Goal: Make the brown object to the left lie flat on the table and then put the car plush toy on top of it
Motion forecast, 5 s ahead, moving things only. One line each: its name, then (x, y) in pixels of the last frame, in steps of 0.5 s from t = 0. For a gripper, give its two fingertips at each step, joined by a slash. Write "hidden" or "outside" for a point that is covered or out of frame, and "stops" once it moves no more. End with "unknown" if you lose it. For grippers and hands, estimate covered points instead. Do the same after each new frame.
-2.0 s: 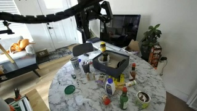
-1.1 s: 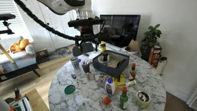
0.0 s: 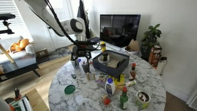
gripper: (88, 64)/(77, 66) (84, 70)/(74, 73) (84, 70)/(74, 73) (84, 71)/(77, 75) (87, 71)/(80, 76) (89, 71)/(83, 76) (89, 73)/(85, 76) (90, 72)/(86, 76) (90, 72)/(87, 76) (90, 74)/(89, 76) (91, 74)/(89, 76)

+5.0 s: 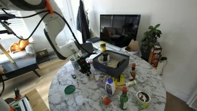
brown wooden block: (89, 77) (87, 77) (84, 80) (83, 82) stops
small green toy car: (74, 76) (74, 76) (74, 76) (74, 76) (74, 76) (74, 76) (74, 76) (74, 76) (76, 75) (77, 75) (79, 76)
gripper: (91, 74)/(89, 76) (89, 74)/(88, 76) (85, 76)/(83, 78) (84, 77)/(82, 79) (85, 80)/(78, 84) (79, 75)/(71, 79) (80, 72)/(72, 76) (79, 73)/(72, 77) (79, 74)/(75, 76) (79, 76)/(77, 77) (81, 77)/(78, 78)

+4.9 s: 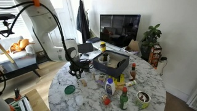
small green toy car: (78, 76) (82, 78) (83, 79) (83, 80) (83, 81) stops
gripper: (80, 77)/(77, 78) (84, 78)/(81, 80) (84, 80)/(82, 81) (84, 82)/(82, 83) (85, 81)/(82, 83) (86, 82)/(82, 83) (87, 79)/(78, 83) (79, 75)/(68, 76) (76, 70)/(66, 69) (73, 67)/(63, 65) (70, 64)/(59, 61)

